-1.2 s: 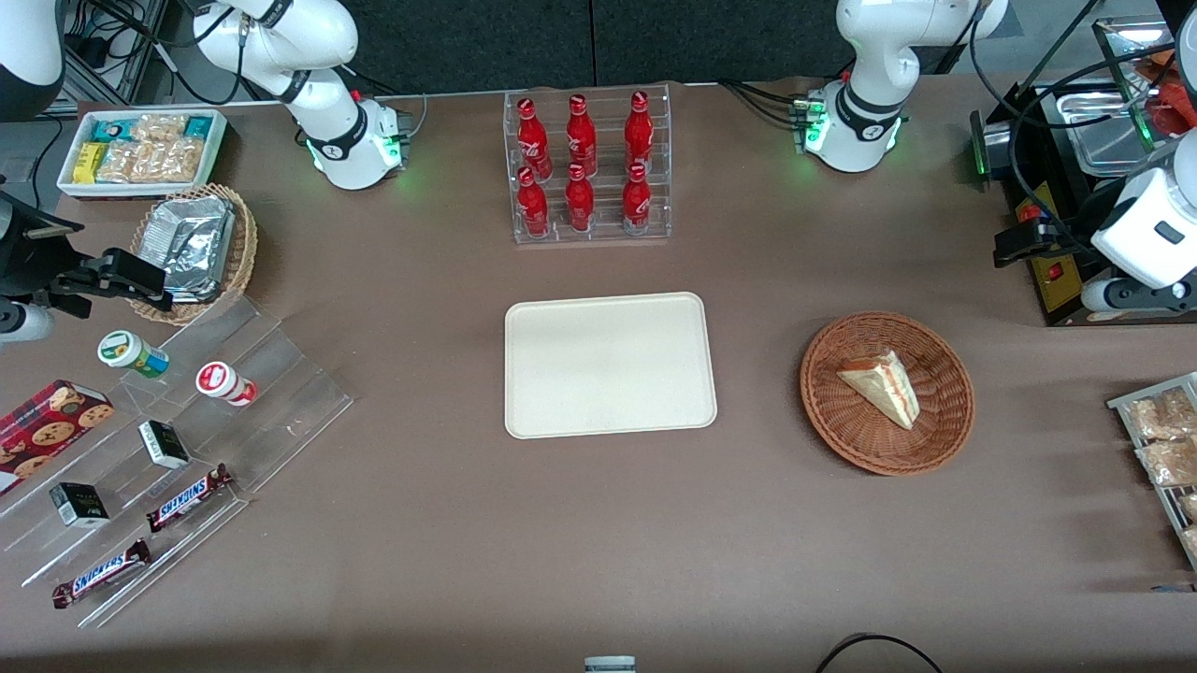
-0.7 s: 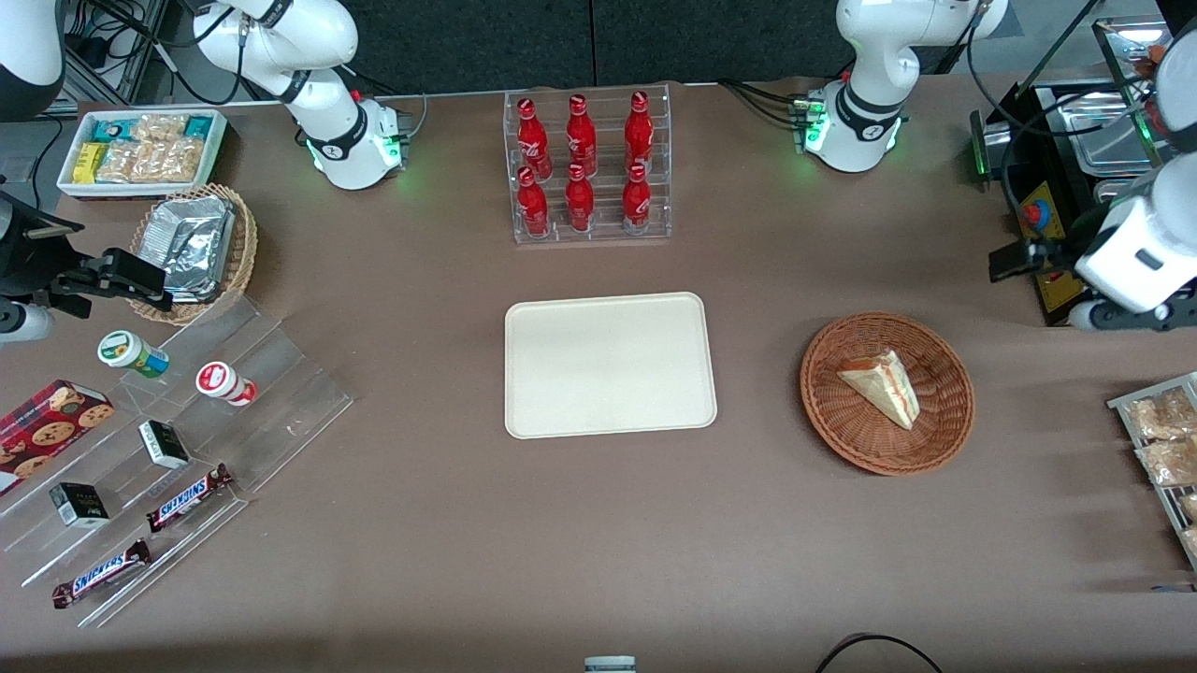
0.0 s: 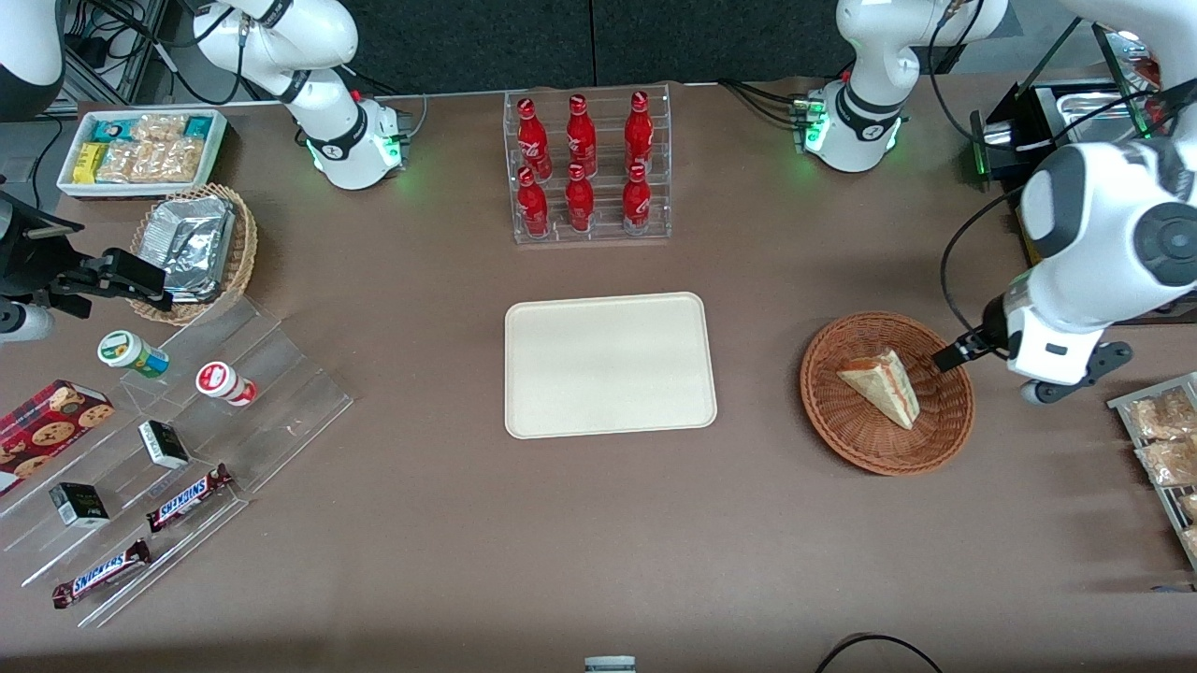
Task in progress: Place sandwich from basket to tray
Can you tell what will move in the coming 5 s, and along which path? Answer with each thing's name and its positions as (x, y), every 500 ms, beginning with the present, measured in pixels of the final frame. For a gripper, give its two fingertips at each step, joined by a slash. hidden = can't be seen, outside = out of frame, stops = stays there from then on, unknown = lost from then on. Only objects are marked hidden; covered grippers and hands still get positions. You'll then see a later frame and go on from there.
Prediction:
triangular sandwich: (883, 387) (883, 387) (883, 387) (883, 387) (880, 388) (835, 383) (765, 374) (684, 375) (636, 374) (617, 367) (609, 362)
gripper: (939, 363)/(990, 335) (893, 384)/(930, 349) (876, 385)/(909, 351) (868, 389)/(900, 356) (871, 381)/(883, 368) (871, 353)/(879, 347) (769, 334)/(778, 330) (666, 345)/(675, 343) (623, 348)/(631, 347) (612, 342)/(620, 341) (604, 339)/(612, 338)

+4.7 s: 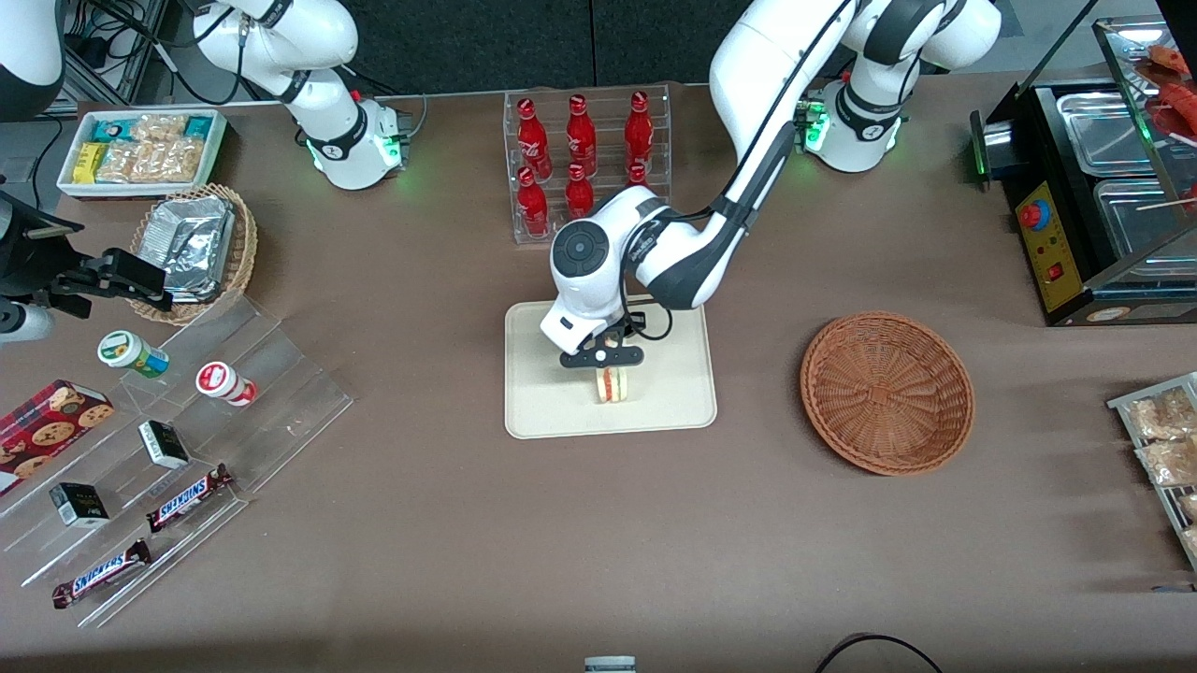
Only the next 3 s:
gripper: (606, 341)/(614, 340) (600, 339)/(618, 338) (590, 332)/(642, 326) (721, 281)/(787, 262) (874, 260)/(950, 253) (978, 233)/(1058, 231) (1000, 255)/(1079, 255)

